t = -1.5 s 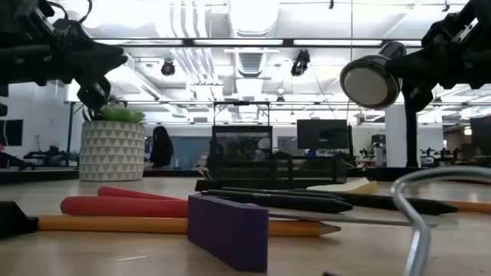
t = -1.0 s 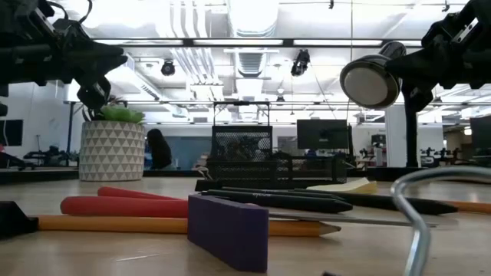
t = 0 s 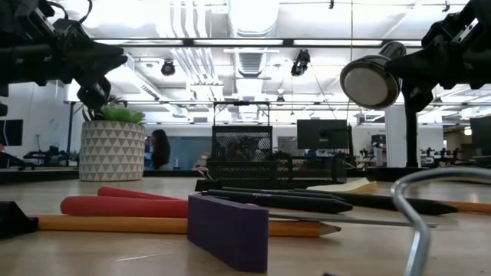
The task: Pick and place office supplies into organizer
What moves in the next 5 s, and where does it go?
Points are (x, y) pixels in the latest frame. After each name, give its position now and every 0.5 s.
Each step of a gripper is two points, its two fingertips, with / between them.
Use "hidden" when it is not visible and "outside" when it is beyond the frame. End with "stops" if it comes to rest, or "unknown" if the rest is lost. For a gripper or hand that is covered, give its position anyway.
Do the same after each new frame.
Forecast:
robot's left gripper: (125, 63)/(123, 59) (125, 63)/(123, 59) (125, 63)/(123, 59) (125, 59)/(123, 55) (125, 36)/(122, 32) (125, 36)/(122, 31) (126, 38)/(123, 33) (128, 45)/(126, 40) stops
robot's right gripper: (385, 66)/(385, 67) (385, 66)/(385, 67) (383, 33)/(383, 34) outside (377, 25)/(377, 26) (396, 15)/(396, 18) outside (292, 19)/(382, 174) (399, 85)/(463, 225) (414, 44)/(470, 238) outside

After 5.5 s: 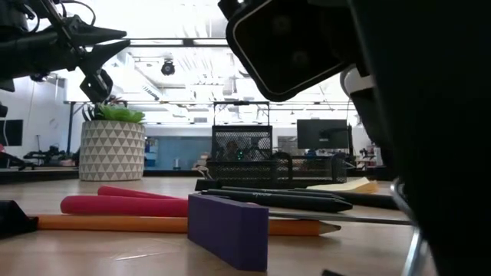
black binder clip: (430, 245) (431, 245) (457, 248) (451, 247) (446, 247) (435, 249) (348, 241) (271, 132) (248, 123) (237, 146) (228, 165)
robot's right gripper: outside (301, 258)/outside (323, 257)/(330, 265) (314, 223)/outside outside outside (384, 216)/(386, 219) (264, 89)/(265, 90) (232, 118)/(233, 118) (225, 146)/(225, 146) (228, 150)/(229, 150)

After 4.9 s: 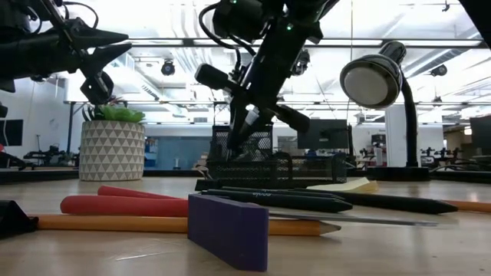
black binder clip: (228, 163) (226, 172) stops
black binder clip: (208, 183) (208, 183) (208, 183) (208, 183) (208, 183) (208, 183) (208, 183) (208, 183) (208, 183) (211, 182) (205, 159)
robot's left gripper: (131, 50)/(129, 45) (131, 50)/(129, 45) (131, 50)/(129, 45) (133, 55)/(131, 50) (134, 57)/(132, 53) (134, 59)/(132, 54) (135, 62)/(133, 58) stops
robot's right gripper: (228, 148)/(229, 148) (229, 146)/(233, 148) (209, 139)/(218, 145) (207, 163)/(215, 164) (206, 156)/(213, 155) (195, 154)/(206, 151) (199, 167)/(211, 163) (199, 177)/(210, 172) (196, 177)/(206, 173) (206, 180)/(210, 178) (196, 153)/(197, 153)

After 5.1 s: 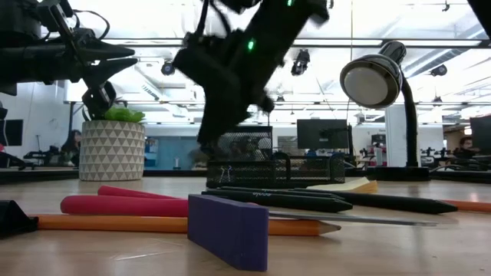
black binder clip: (203, 153) (234, 154) (249, 160) (246, 168) (245, 172) stops
robot's left gripper: (136, 65)/(134, 61) (136, 66)/(134, 61) (136, 65)/(134, 61) (136, 66)/(134, 61) (136, 65)/(134, 61) (124, 7)/(121, 2) outside outside outside (9, 19)/outside outside
robot's right gripper: (204, 139)/(205, 139) (249, 138)/(249, 138) (248, 150)/(249, 150) (241, 154)/(248, 156) (205, 128)/(217, 135) (209, 100)/(229, 117) (394, 11)/(406, 72) outside outside outside outside

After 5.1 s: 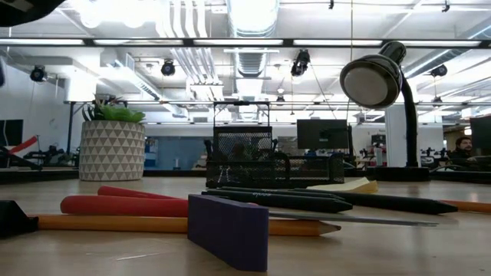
black binder clip: (12, 219) (12, 219) (12, 219) (8, 212) (59, 169) (200, 90) (228, 119) (248, 150) (256, 162) (256, 167) (256, 167)
robot's left gripper: outside outside (3, 185)/outside outside (82, 60)/(82, 60) (218, 50)/(218, 50) (224, 111)/(224, 111) (249, 138)/(249, 138) (254, 138)/(258, 136) (224, 68)/(208, 53) (207, 48)/(160, 22)
robot's right gripper: outside outside outside outside outside outside (436, 105)/(458, 112) (437, 115)/(460, 120) (437, 115)/(460, 120) (448, 117)/(468, 121) outside

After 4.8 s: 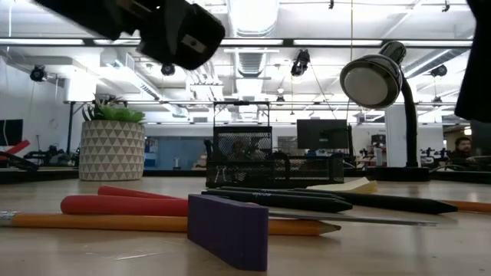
purple eraser: (228, 232) (228, 232) (226, 230) (235, 228) (243, 152) (251, 117) (238, 147) (232, 162) (231, 163) (231, 166) (231, 169)
robot's left gripper: (173, 53)/(132, 31) (234, 122)/(181, 107) (245, 167)/(195, 166) (245, 203)/(212, 212) (220, 168)/(218, 168) (250, 103)/(250, 103) (235, 142)/(235, 142) (232, 139)/(232, 140) (238, 119)/(240, 118) (239, 148)/(239, 148) (221, 146)/(221, 146)
robot's right gripper: (470, 121)/(488, 124) outside outside outside outside outside outside outside outside outside outside

